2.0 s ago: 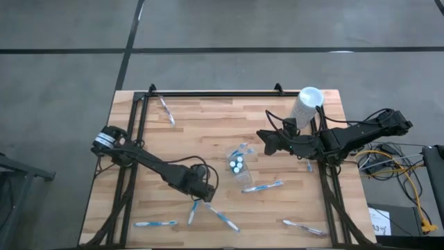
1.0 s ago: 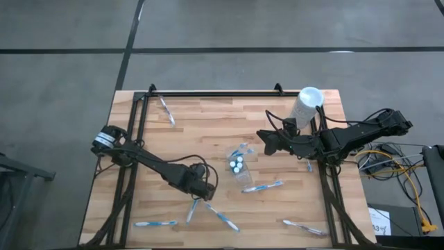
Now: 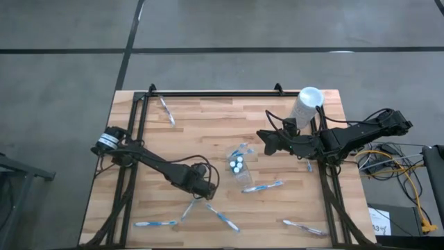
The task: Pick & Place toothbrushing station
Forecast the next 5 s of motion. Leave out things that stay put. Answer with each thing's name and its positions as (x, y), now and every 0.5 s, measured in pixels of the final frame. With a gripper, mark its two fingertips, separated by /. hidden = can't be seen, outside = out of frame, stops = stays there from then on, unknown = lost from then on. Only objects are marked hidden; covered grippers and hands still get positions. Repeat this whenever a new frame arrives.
blue and white toothbrush: (191, 207) (191, 207) (198, 192) (211, 166) (222, 156) (232, 149) (232, 147) (230, 148) (228, 151) (230, 151) (235, 148)
robot's left gripper: (200, 187)/(203, 187) (201, 187)/(202, 187) (206, 176)/(206, 176) (217, 154)/(217, 154) (226, 147)/(226, 148) (236, 141)/(236, 141) (235, 138)/(235, 138) (230, 139)/(230, 139) (225, 143)/(225, 143) (225, 142)/(225, 143) (222, 141)/(225, 147)

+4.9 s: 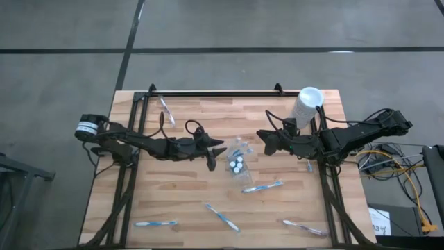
robot's left gripper: (223, 141)/(226, 147) (211, 138)/(214, 144) (191, 130)/(195, 135) (187, 153)/(189, 159) (188, 173)/(188, 183) (179, 188)/(178, 198) (166, 212)/(162, 224) (171, 218)/(169, 229) (176, 215)/(175, 226) (176, 216)/(176, 226) (176, 219)/(176, 222)

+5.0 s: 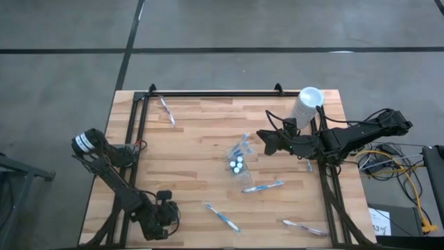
blue and white toothbrush: (155, 224) hidden hidden (164, 198) (171, 186) (184, 169) (193, 154) (199, 144) (204, 137) (214, 135) (225, 139)
robot's left gripper: (176, 219)/(176, 222) (175, 221)/(175, 223) (179, 215)/(178, 217) (179, 197)/(178, 199) (184, 182)/(184, 184) (197, 163)/(197, 165) (203, 147)/(203, 149) (212, 131)/(212, 133) (212, 123)/(212, 125) (224, 125)/(224, 127) (234, 129)/(233, 131)

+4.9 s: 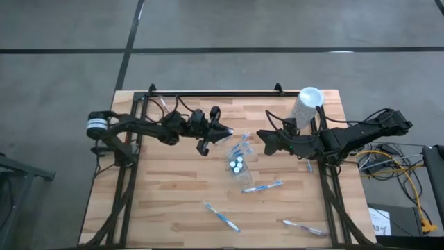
blue and white toothbrush: (223, 138) (230, 141) (235, 144) (236, 145) (236, 146) (237, 148) stops
robot's left gripper: (231, 128)/(231, 130) (239, 132)/(238, 133) (243, 136)/(243, 137) (245, 140)/(245, 142) (248, 138)/(248, 140) (249, 141)/(248, 142) (248, 143)/(248, 144) (248, 140)/(247, 144) (245, 142)/(245, 146) (243, 145)/(243, 149) (237, 140)/(237, 147)

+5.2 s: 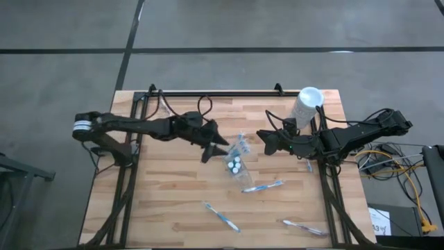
blue and white toothbrush: (223, 217) (223, 217) (223, 217) (223, 217) (223, 217) (223, 217) (222, 217) (220, 214) (216, 199) (206, 187) (198, 173)
robot's left gripper: (229, 143)/(229, 151) (217, 150)/(217, 162) (208, 174)/(205, 185) (203, 185)/(199, 195) (209, 191)/(204, 201) (210, 199)/(206, 209) (209, 201)/(207, 206) (209, 200)/(208, 202) (204, 188)/(203, 190) (190, 174)/(189, 176) (183, 160)/(183, 162)

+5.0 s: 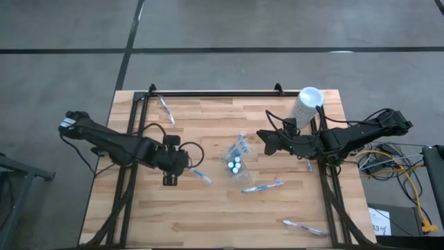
blue and white toothbrush: (198, 173) (205, 160) (206, 159) (213, 150) (219, 149) (223, 151) (226, 153) stops
robot's left gripper: (183, 160)/(183, 162) (186, 145)/(186, 147) (190, 141)/(190, 143) (197, 130)/(196, 132) (205, 128)/(204, 130) (209, 129)/(208, 131) (210, 134)/(210, 136) (210, 137)/(209, 139) (208, 138)/(208, 139) (208, 137)/(206, 142) (203, 132)/(202, 139)

